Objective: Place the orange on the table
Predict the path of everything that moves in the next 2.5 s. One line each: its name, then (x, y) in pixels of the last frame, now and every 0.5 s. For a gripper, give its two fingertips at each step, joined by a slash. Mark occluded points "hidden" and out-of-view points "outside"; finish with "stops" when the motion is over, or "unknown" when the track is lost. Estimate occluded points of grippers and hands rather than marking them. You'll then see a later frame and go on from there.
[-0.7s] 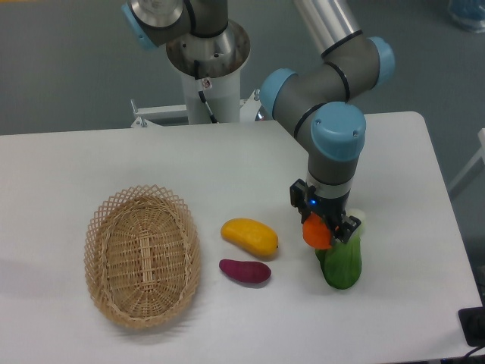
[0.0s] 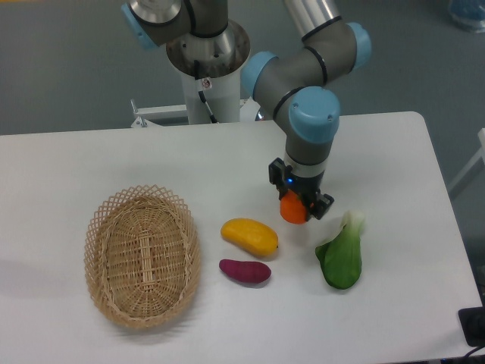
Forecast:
orange: (294, 208) (274, 190) (263, 187) (251, 185) (250, 183) (249, 180)
black robot gripper: (282, 199)/(308, 218) (263, 180)/(287, 199) (251, 173)/(276, 196) (239, 166)/(265, 193) (261, 177)/(290, 205) (282, 187)/(314, 217)

